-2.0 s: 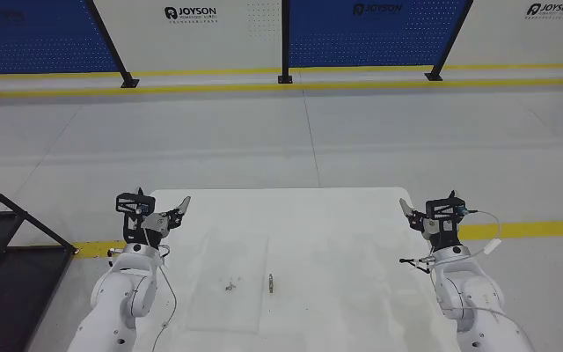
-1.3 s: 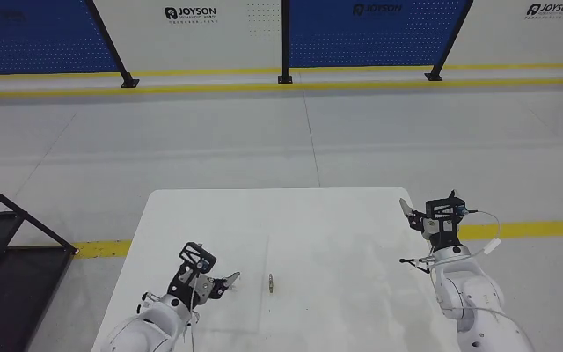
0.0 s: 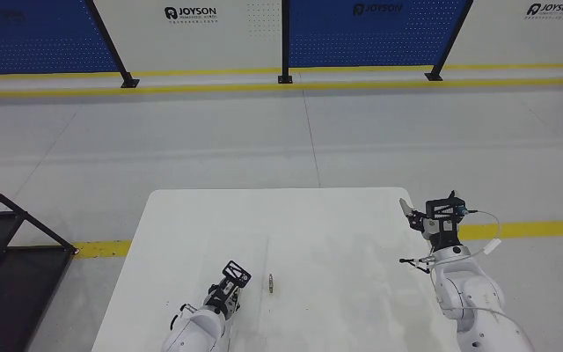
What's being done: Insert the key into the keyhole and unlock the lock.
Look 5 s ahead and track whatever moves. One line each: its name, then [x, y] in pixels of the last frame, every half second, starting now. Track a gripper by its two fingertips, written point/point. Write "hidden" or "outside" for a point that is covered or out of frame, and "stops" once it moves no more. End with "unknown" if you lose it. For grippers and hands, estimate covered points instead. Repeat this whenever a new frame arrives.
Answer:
robot's left gripper: [226, 280]/[240, 291] [228, 280]/[239, 288] [230, 282]/[235, 286] [230, 282]/[231, 282] [235, 267]/[235, 267] [230, 257]/[230, 257] stops
robot's right gripper: [395, 202]/[451, 194] [395, 202]/[451, 194] [395, 202]/[451, 194] [395, 202]/[451, 194] [395, 202]/[451, 194] [383, 212]/[437, 201] [304, 294]/[344, 260] [264, 314]/[300, 277] [257, 297]/[282, 274] [261, 288]/[274, 276] [267, 274]/[268, 273]

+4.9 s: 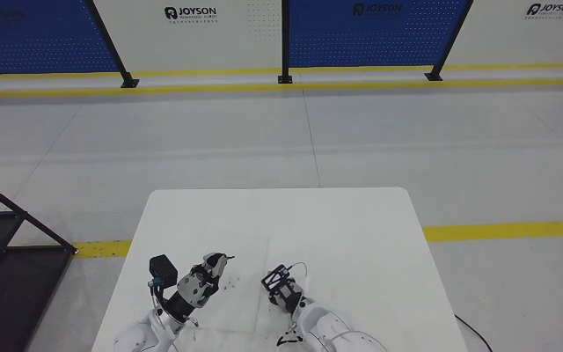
small metal key: [228, 258] [231, 256] [247, 256] [248, 254] [254, 255] [262, 257] [269, 257] [273, 257] [275, 257] stops
robot's left gripper: [227, 255]/[227, 256] [231, 253]/[231, 253] [245, 253]/[245, 253] [245, 252]/[245, 252] [249, 252]/[249, 253] [253, 254]/[253, 254] [267, 253]/[267, 254] [268, 253]/[268, 253] [270, 253]/[270, 253] stops
robot's right gripper: [267, 278]/[268, 277] [281, 253]/[282, 252] [291, 255]/[291, 255] [290, 255]/[291, 254] [292, 249]/[292, 248] stops

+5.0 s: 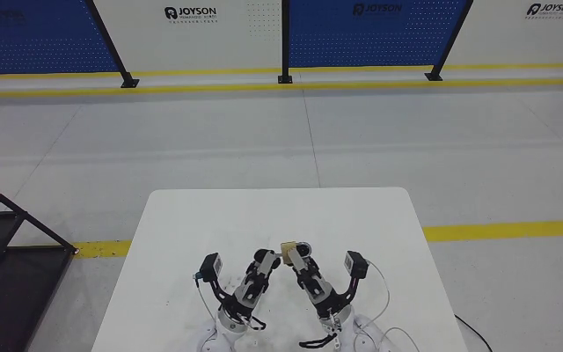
robot's left gripper: [273, 252]/[273, 252] [276, 249]/[277, 255] [272, 248]/[273, 256] [275, 250]/[275, 256] [277, 253]/[277, 253] [280, 257]/[280, 258] [281, 260]/[282, 261] [281, 260]/[281, 260] [280, 261]/[281, 261] [275, 255]/[286, 270] [272, 266]/[275, 280]

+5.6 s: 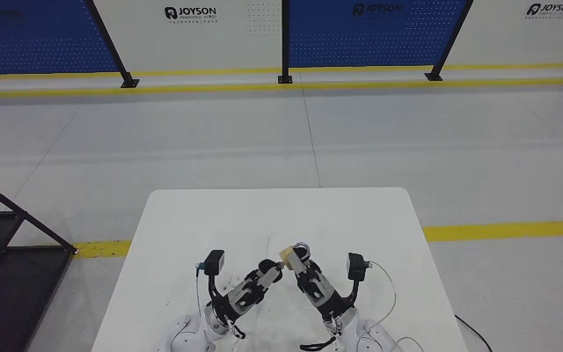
small metal key: [282, 263] [283, 263] [283, 263] [283, 262] [282, 262] [282, 263] [282, 264] [281, 265] [286, 262] [250, 288] [235, 296]
brass padlock: [294, 255] [293, 256] [293, 257] [294, 258] [294, 258] [293, 258] [293, 258] [295, 257] [298, 256] [257, 278] [239, 287]
robot's left gripper: [278, 264]/[278, 271] [282, 267]/[282, 268] [281, 266]/[282, 266] [282, 266]/[282, 266] [281, 264]/[282, 265] [283, 265]/[283, 266] [281, 265]/[282, 266] [280, 267]/[280, 267] [262, 255]/[282, 276] [186, 257]/[219, 298] [177, 261]/[212, 293]
robot's right gripper: [287, 253]/[287, 252] [286, 254]/[286, 253] [286, 255]/[286, 255] [286, 256]/[286, 255] [285, 256]/[286, 255] [285, 256]/[285, 255] [285, 255]/[286, 255] [286, 255]/[286, 254] [289, 252]/[290, 252] [248, 277]/[249, 276] [228, 290]/[234, 286]

